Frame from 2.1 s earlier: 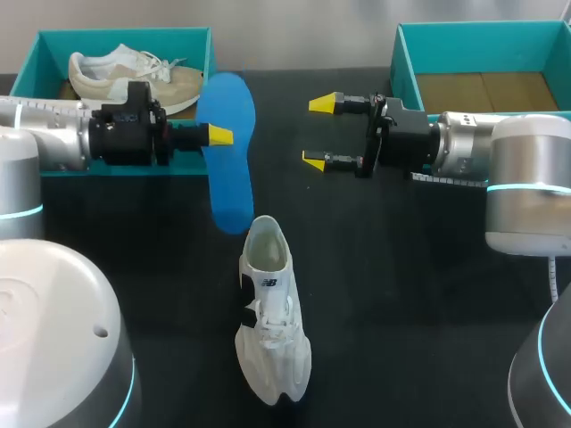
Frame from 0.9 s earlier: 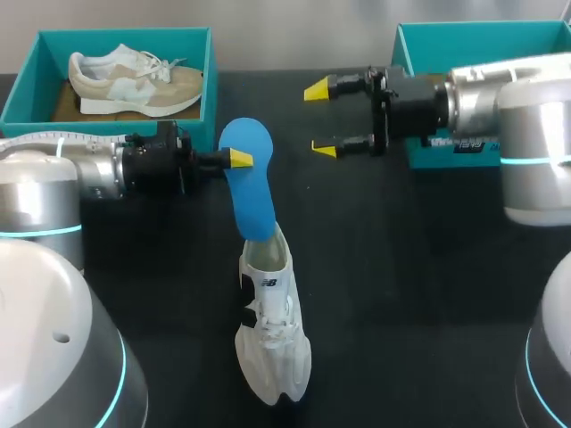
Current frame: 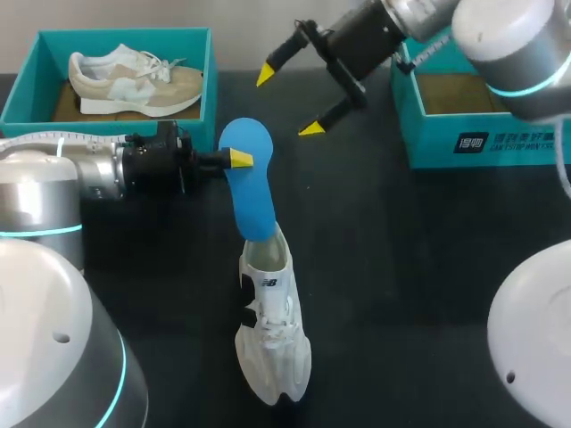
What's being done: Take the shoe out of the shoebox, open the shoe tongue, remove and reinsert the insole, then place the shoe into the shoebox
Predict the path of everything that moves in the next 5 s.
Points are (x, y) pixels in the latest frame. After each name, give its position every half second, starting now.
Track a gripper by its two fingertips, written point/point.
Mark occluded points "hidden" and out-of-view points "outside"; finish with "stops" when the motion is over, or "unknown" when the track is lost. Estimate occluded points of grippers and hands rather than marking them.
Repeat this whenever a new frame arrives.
black and blue insole: (249, 176) (249, 177) (249, 177) (249, 177) (249, 177) (249, 177) (249, 177) (245, 173) (228, 157) (211, 140) (211, 128)
robot's left gripper: (252, 169)/(252, 167) (252, 169)/(252, 167) (252, 169)/(252, 167) (252, 169)/(252, 167) (252, 169)/(252, 167) (252, 169)/(252, 167) (252, 169)/(252, 167) (250, 169)/(250, 167) (227, 159)/(227, 158) (216, 148)/(215, 149) (215, 145)/(215, 147)
robot's right gripper: (258, 93)/(296, 135) (230, 97)/(279, 125) (216, 124)/(270, 135) (221, 114)/(277, 130) (247, 86)/(300, 113) (268, 89)/(310, 124) (269, 96)/(297, 138) (264, 110)/(278, 155) (276, 114)/(285, 159) stops

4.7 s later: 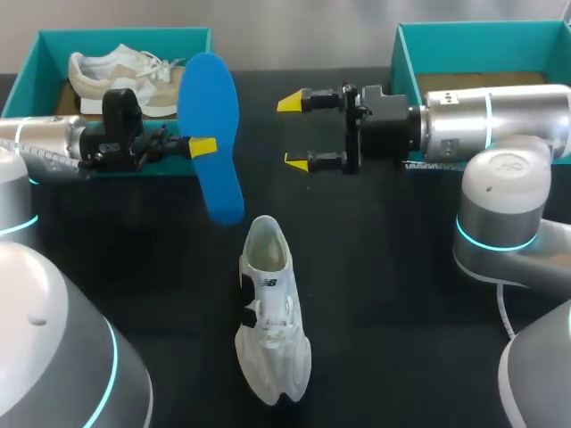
black and blue insole: (211, 136) (211, 122) (215, 113) (213, 128) (215, 141) (223, 149) (221, 151) (223, 156) (231, 154) (242, 148) (254, 144)
robot's left gripper: (216, 147)/(216, 149) (216, 137)/(215, 140) (222, 128)/(222, 131) (221, 133)/(221, 137) (218, 137)/(219, 140) (227, 145)/(227, 148) (226, 146)/(226, 149) (224, 151)/(224, 153) (231, 156)/(231, 158) (247, 148)/(247, 150) (258, 144)/(258, 145)
robot's right gripper: (278, 116)/(285, 161) (278, 116)/(285, 161) (278, 115)/(285, 161) (278, 116)/(285, 161) (278, 115)/(285, 160) (278, 115)/(285, 160) (278, 115)/(285, 160) (278, 139)/(285, 177) (282, 149)/(287, 183) (263, 154)/(272, 181) (255, 164)/(260, 176)

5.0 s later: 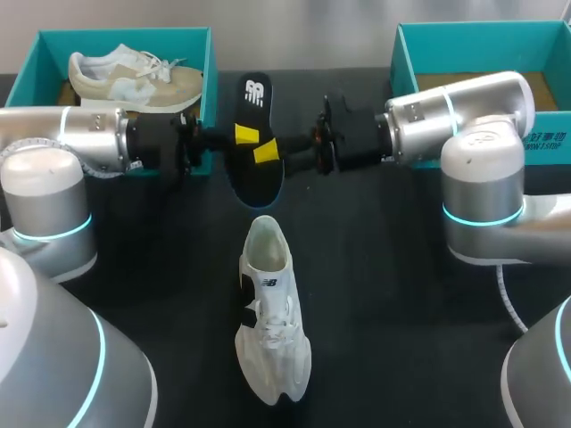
black and blue insole: (254, 144) (257, 141) (258, 142) (259, 144) (260, 146) (262, 147) (269, 144) (271, 141) (277, 140) (282, 139) (285, 139)
robot's left gripper: (258, 144)/(258, 145) (261, 141)/(261, 143) (261, 141)/(261, 143) (262, 144)/(262, 145) (263, 146)/(263, 147) (265, 146)/(265, 148) (248, 140)/(247, 161) (223, 141)/(214, 179) (220, 157)/(207, 200) (217, 189)/(189, 231) (213, 186)/(187, 234)
robot's right gripper: (255, 164)/(260, 176) (255, 165)/(258, 173) (256, 165)/(259, 175) (255, 166)/(256, 171) (255, 167)/(256, 170) (256, 166)/(257, 168) (263, 165)/(264, 166) (267, 163)/(267, 164) (275, 161)/(275, 162) (282, 167)/(283, 167) (283, 167)/(284, 167)

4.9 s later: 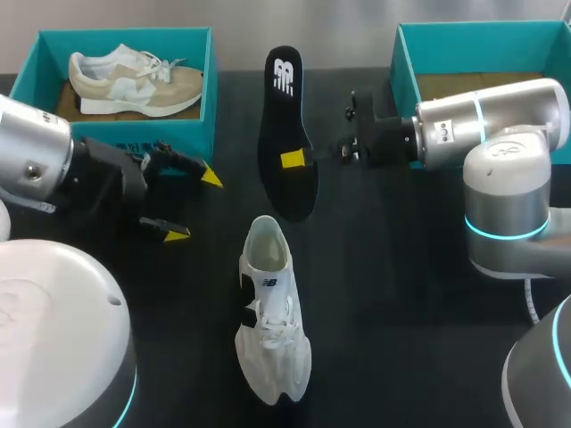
black and blue insole: (286, 138) (282, 143) (277, 148) (272, 152) (271, 160) (269, 167) (268, 167) (267, 166) (266, 165) (263, 170) (260, 171)
robot's left gripper: (216, 189)/(189, 236) (201, 187)/(180, 237) (204, 197)/(192, 242) (209, 214)/(213, 252) (222, 236)/(217, 278) (222, 238)/(216, 281) (225, 245)/(218, 289) (230, 245)/(224, 287) (234, 245)/(229, 286) stops
robot's right gripper: (282, 168)/(283, 168) (282, 172)/(283, 172) (273, 173)/(273, 173) (266, 186)/(266, 185) (266, 198)/(266, 198) (264, 200)/(264, 199) (261, 197)/(262, 197) (261, 201)/(261, 201) (259, 198)/(259, 197) (259, 204)/(258, 203) (256, 206)/(256, 205)

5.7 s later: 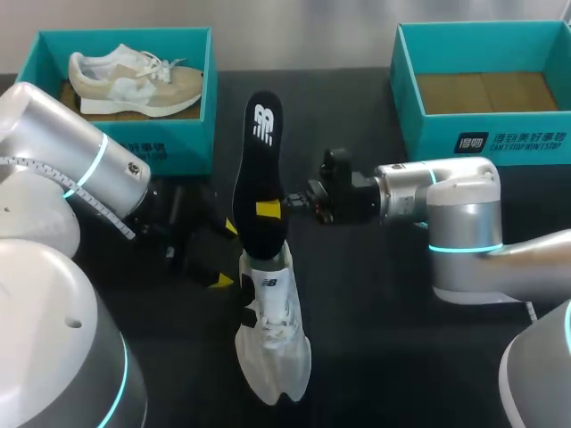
black and blue insole: (261, 178) (264, 187) (263, 188) (265, 199) (266, 210) (268, 225) (267, 237) stops
robot's right gripper: (256, 213)/(256, 212) (259, 221)/(259, 220) (257, 219)/(257, 218) (259, 229)/(259, 228) (260, 238)/(261, 237) (261, 255)/(262, 255) (263, 266)/(263, 265) (260, 269)/(261, 268) (259, 267)/(259, 266) (257, 266)/(258, 263) (255, 261)/(257, 255)

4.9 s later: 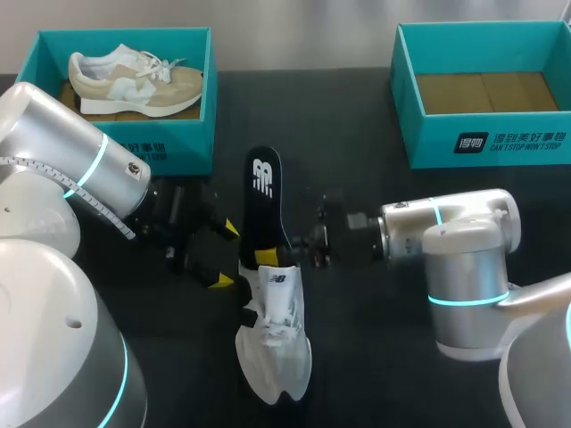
black and blue insole: (265, 238) (265, 238) (265, 238) (266, 255) (267, 271) (267, 270) (267, 269) (268, 279) (269, 289) stops
robot's right gripper: (256, 263)/(257, 257) (253, 250)/(254, 244) (253, 239)/(253, 237) (254, 257)/(254, 256) (255, 275)/(256, 275) (251, 270)/(252, 266) (251, 255)/(252, 251) (254, 253)/(255, 252) (255, 273)/(255, 273) (251, 265)/(252, 261) (252, 251)/(254, 247)

